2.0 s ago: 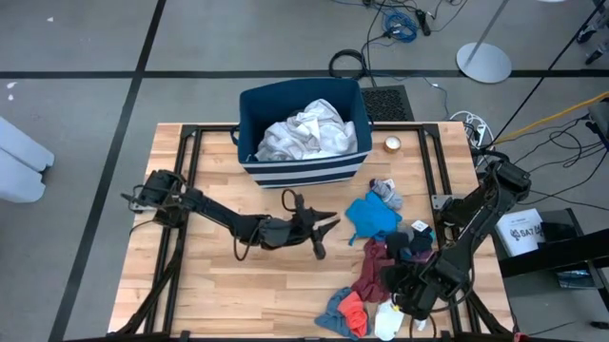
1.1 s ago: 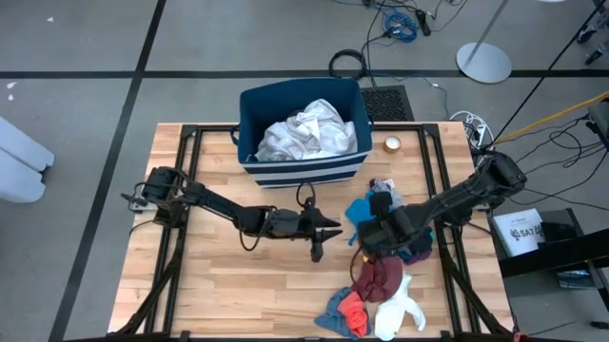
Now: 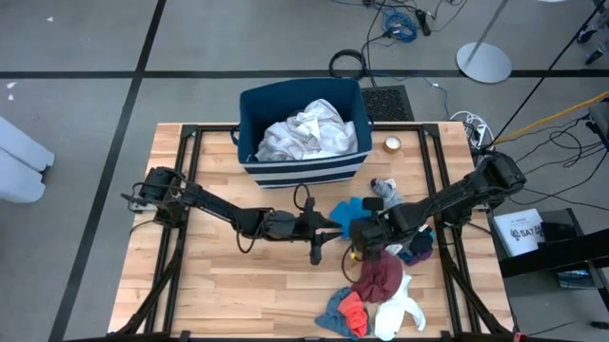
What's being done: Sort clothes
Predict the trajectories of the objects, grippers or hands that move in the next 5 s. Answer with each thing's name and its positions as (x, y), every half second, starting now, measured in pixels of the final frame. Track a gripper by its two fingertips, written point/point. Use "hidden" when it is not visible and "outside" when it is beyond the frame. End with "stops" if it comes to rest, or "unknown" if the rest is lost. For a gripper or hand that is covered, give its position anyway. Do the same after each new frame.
bright blue garment: (355, 218) (337, 188) (320, 141) (308, 113) (307, 114) (317, 119) (321, 129) (326, 132) stops
robot's left gripper: (342, 227)/(343, 235) (327, 249)/(325, 259) (320, 264)/(317, 274) (318, 270)/(315, 279) (317, 273)/(313, 283) (315, 277)/(312, 287) (315, 278)/(311, 288) (316, 281)/(313, 290) (354, 298)/(351, 306) (360, 323)/(356, 330) (351, 320)/(347, 327)
robot's right gripper: (359, 230)/(359, 229) (347, 214)/(347, 214) (327, 132)/(327, 131) (312, 121)/(312, 120) (314, 114)/(314, 114) (324, 113)/(326, 109) (322, 117)/(330, 105) (339, 129)/(346, 115) (352, 147)/(357, 131) stops

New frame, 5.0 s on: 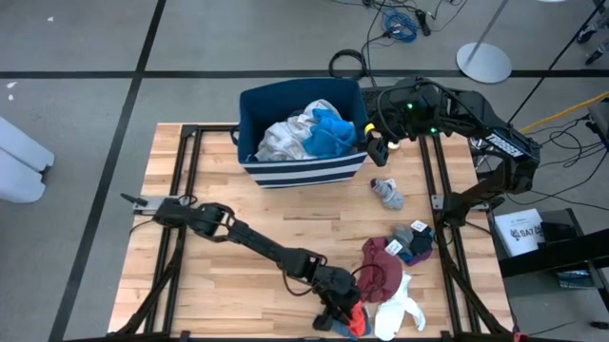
maroon garment: (378, 272) (376, 261) (362, 245) (360, 244) (360, 244) (360, 244) (358, 240) (348, 225) (342, 217) stops
slate blue garment: (343, 314) (335, 292) (310, 246) (304, 236) stops
red socks: (354, 313) (345, 281) (313, 236) (306, 226) stops
white socks: (397, 306) (397, 306) (397, 306) (397, 306) (397, 306) (397, 306) (393, 298) (378, 270) (369, 256) stops
dark gray and blue socks: (402, 243) (402, 243) (402, 243) (402, 243) (402, 243) (402, 243) (402, 243) (401, 242) (401, 241) (400, 241) (392, 237)
robot's left gripper: (351, 320)/(347, 327) (346, 281)/(345, 288) (311, 232)/(311, 239) (353, 263)/(353, 272) (397, 284)/(397, 292) (401, 274)/(402, 282) (386, 272)/(386, 279) (361, 237)/(362, 243) (375, 241)/(377, 248) (405, 240)/(407, 247) (385, 234)/(386, 240)

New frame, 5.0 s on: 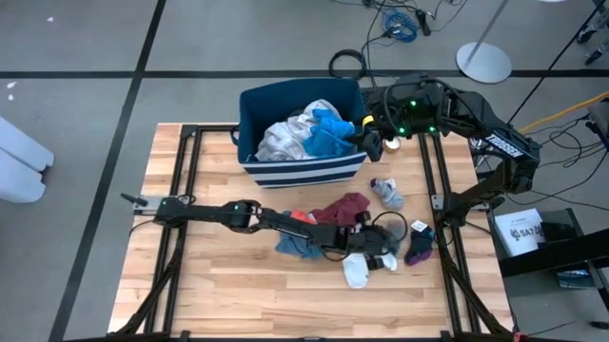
maroon garment: (341, 215) (340, 215) (339, 215) (339, 215) (338, 214) (338, 214) (340, 214) (342, 214) (347, 215) (340, 212) (324, 208)
robot's left gripper: (385, 234)/(386, 240) (363, 224)/(364, 231) (313, 209)/(314, 216) (264, 183)/(268, 190) (299, 234)/(300, 242) (321, 218)/(325, 229) (328, 210)/(331, 228) (320, 209)/(323, 225) (330, 215)/(333, 228) (326, 207)/(326, 207) (324, 193)/(324, 193)
robot's right gripper: (346, 137)/(353, 124) (347, 141)/(354, 128) (357, 146)/(363, 132) (365, 179)/(367, 162) (351, 235)/(352, 216) (340, 234)/(341, 215) (346, 231)/(347, 213) (348, 222)/(349, 204) (360, 221)/(360, 202) (378, 208)/(383, 191) (349, 212)/(352, 191)

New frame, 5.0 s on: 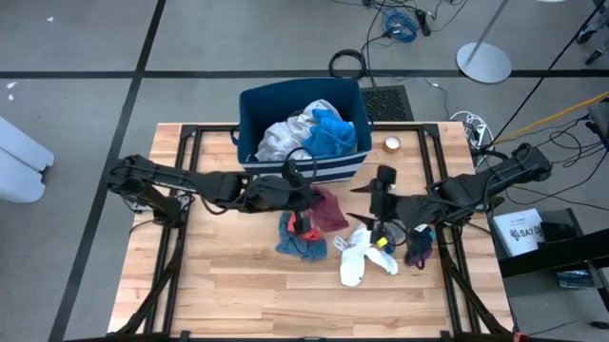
maroon garment: (324, 208) (326, 214) (328, 219) (330, 225) (318, 182) (306, 139) (295, 107) (290, 119) (285, 131) stops
robot's left gripper: (324, 193)/(324, 193) (329, 203)/(329, 203) (327, 203)/(328, 211) (292, 178)/(297, 189) (259, 182)/(264, 193) (272, 212)/(274, 224) (276, 214)/(278, 225) stops
robot's right gripper: (349, 212)/(352, 191) (334, 216)/(337, 196) (331, 210)/(331, 208) (333, 208)/(333, 208) (340, 179)/(340, 179) (347, 93)/(347, 93) (289, 72)/(289, 72) (289, 110)/(289, 110) (288, 115)/(289, 113) (290, 120)/(295, 108) (311, 106)/(318, 91)

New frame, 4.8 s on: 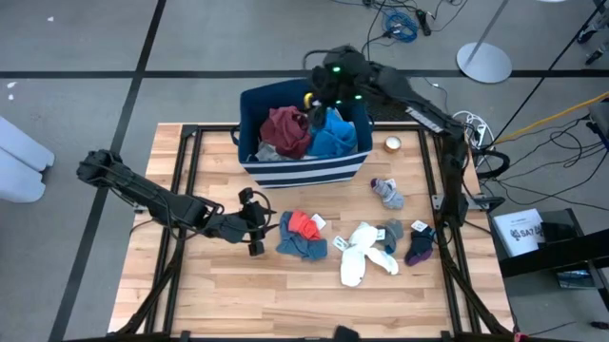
robot's left gripper: (276, 212)/(279, 224) (282, 211)/(284, 223) (284, 202)/(288, 213) (286, 209)/(290, 220) (286, 215)/(289, 226) (286, 218)/(289, 229) (292, 216)/(295, 227) (293, 231)/(294, 242) (292, 233)/(293, 244) (291, 239)/(291, 249) (295, 237)/(296, 247)
robot's right gripper: (299, 108)/(305, 94) (334, 129)/(339, 114) (342, 173)/(343, 155) (348, 206)/(345, 185) (350, 243)/(343, 221) (351, 264)/(344, 246) (349, 233)/(350, 216) stops

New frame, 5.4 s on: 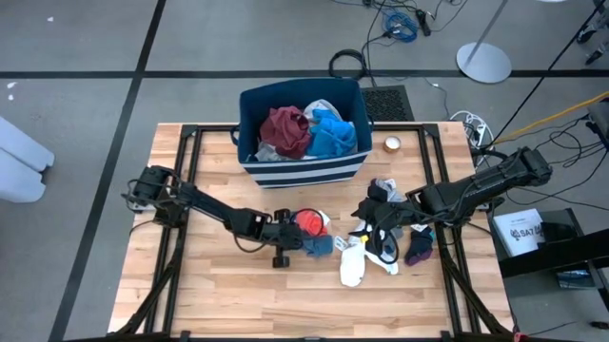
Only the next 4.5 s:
slate blue garment: (310, 238) (313, 245) (315, 250) (314, 251) (313, 250) (319, 238) (336, 207) (336, 139) (317, 108) (303, 95)
red socks: (310, 223) (314, 233) (317, 241) (316, 242) stops
robot's left gripper: (296, 243)/(296, 244) (309, 245)/(309, 246) (315, 245)/(315, 246) (317, 245)/(317, 247) (309, 244)/(309, 246) (303, 231)/(304, 243) (302, 228)/(303, 241) (303, 228)/(304, 241) (293, 211)/(296, 224) (287, 206)/(290, 219)
robot's right gripper: (350, 233)/(352, 216) (343, 247)/(341, 230) (325, 253)/(324, 233) (316, 259)/(314, 241) (314, 250)/(313, 244) (319, 241)/(319, 240) (339, 207)/(339, 206) (341, 126)/(342, 126) (318, 95)/(318, 95) (297, 93)/(297, 93)

